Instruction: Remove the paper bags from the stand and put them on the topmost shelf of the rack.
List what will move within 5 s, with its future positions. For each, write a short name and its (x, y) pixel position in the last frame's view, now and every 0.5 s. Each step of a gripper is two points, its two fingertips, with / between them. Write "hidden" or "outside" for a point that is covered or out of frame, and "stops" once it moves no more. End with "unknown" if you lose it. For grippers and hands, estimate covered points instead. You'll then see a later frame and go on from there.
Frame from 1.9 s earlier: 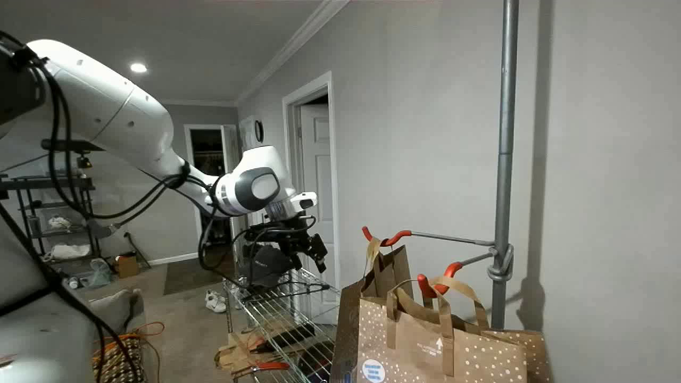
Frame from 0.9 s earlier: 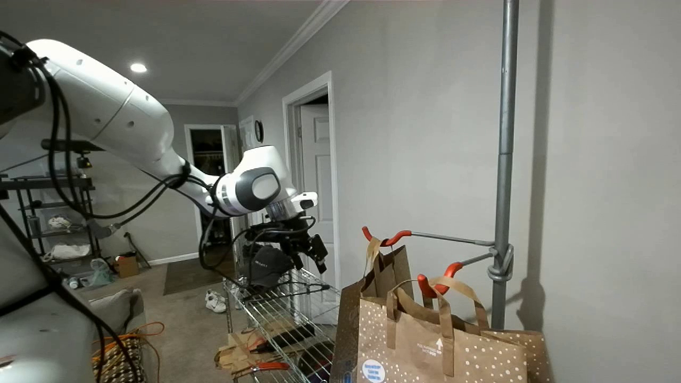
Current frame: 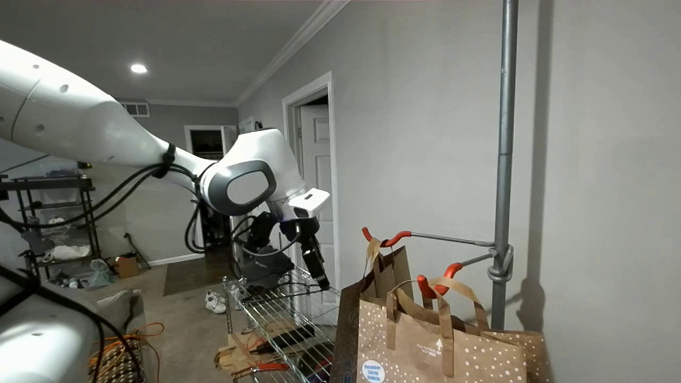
gripper: (324, 285)/(320, 264) (335, 292)/(340, 266) (334, 292)/(340, 266) (348, 282)/(361, 254) (340, 280)/(366, 256) (359, 291)/(389, 266) (392, 292)/(422, 265) (383, 276)/(418, 258) (383, 273)/(417, 259) (392, 301)/(427, 288) (406, 294)/(438, 278)

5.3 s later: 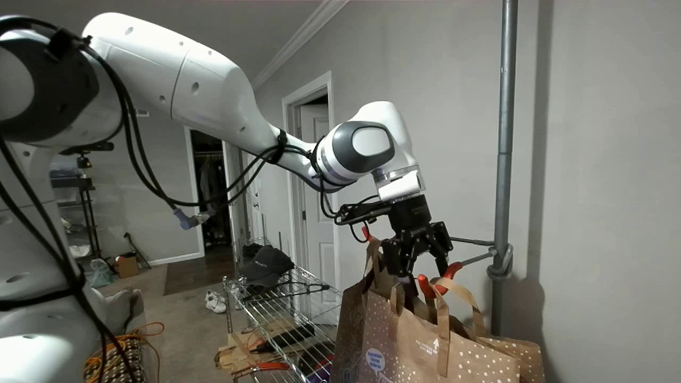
brown paper bag with white dots: (443, 348) (445, 350) (448, 348) (446, 340) (432, 334) (416, 341) (372, 339) (350, 326) (350, 329) (326, 326) (298, 321)
gripper: (415, 295)/(446, 278) (424, 297)/(442, 288) (432, 291)/(434, 290) (423, 283)/(424, 283) (420, 264)/(421, 264) (396, 282)/(397, 282) (358, 282)/(359, 281) (334, 255)/(334, 254) (335, 257)/(336, 257) (308, 250)/(309, 249) (284, 240)/(285, 239)

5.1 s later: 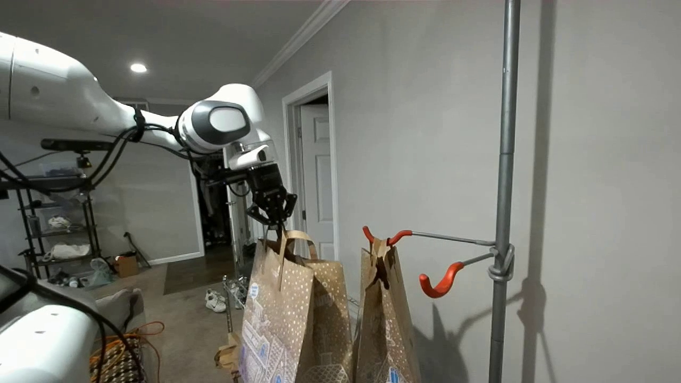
brown paper bag with white dots: (295, 320) (288, 302) (297, 289) (308, 285) (304, 277) (293, 275) (292, 276) (296, 279) stops
gripper: (283, 238)/(284, 238) (272, 227)/(273, 226) (290, 228)/(290, 228) (301, 225)/(301, 225) (293, 219)/(293, 219) (285, 221)/(285, 220) (287, 223)/(287, 223) (293, 223)/(288, 220) (299, 221)/(286, 214) (308, 214)/(292, 207) (322, 224)/(305, 221)

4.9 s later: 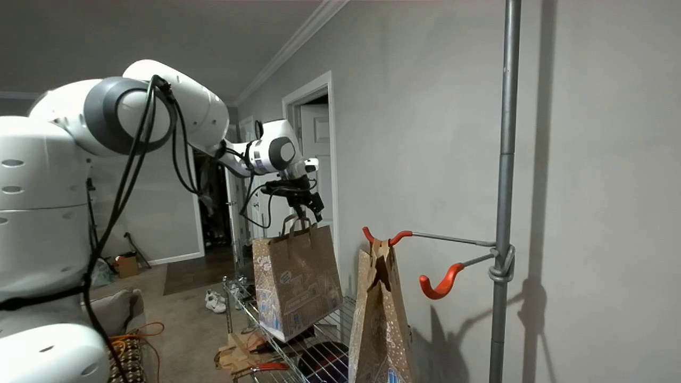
gripper: (319, 220)/(302, 217) (333, 236)/(315, 234) (349, 259)/(332, 253) (362, 266)/(345, 257) (362, 265)/(346, 256) (389, 256)/(363, 253) (383, 258)/(353, 257) (396, 253)/(364, 256) (395, 250)/(369, 253) (392, 251)/(372, 253) (389, 252)/(369, 254)

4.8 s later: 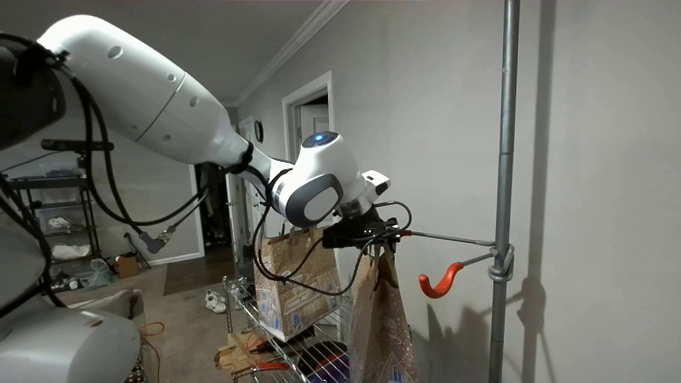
brown paper bag with white dots: (380, 324) (382, 323) (392, 317) (387, 320) (372, 320) (361, 317) (350, 314) (348, 313) (352, 313) (360, 314) (356, 309)
gripper: (392, 250)/(367, 252) (386, 255)/(376, 255) (383, 253)/(382, 253) (384, 245)/(382, 245) (371, 244)/(370, 244) (368, 239)/(367, 239) (367, 230)/(365, 230) (361, 221)/(359, 221) (359, 228)/(357, 228) (365, 233)/(363, 233) (358, 228)/(357, 228)

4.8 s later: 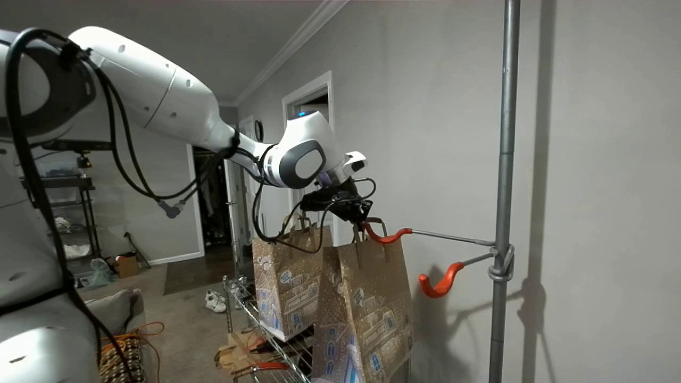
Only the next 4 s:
brown paper bag with white dots: (361, 312) (348, 306) (335, 300) (335, 295) (338, 290) (339, 289) (337, 303) stops
gripper: (363, 230)/(361, 230) (352, 227)/(350, 226) (341, 225)/(340, 224) (345, 220)/(344, 220) (350, 220)/(349, 219) (346, 225)/(344, 224) (341, 228)/(332, 225) (343, 227)/(327, 222) (345, 210)/(327, 207)

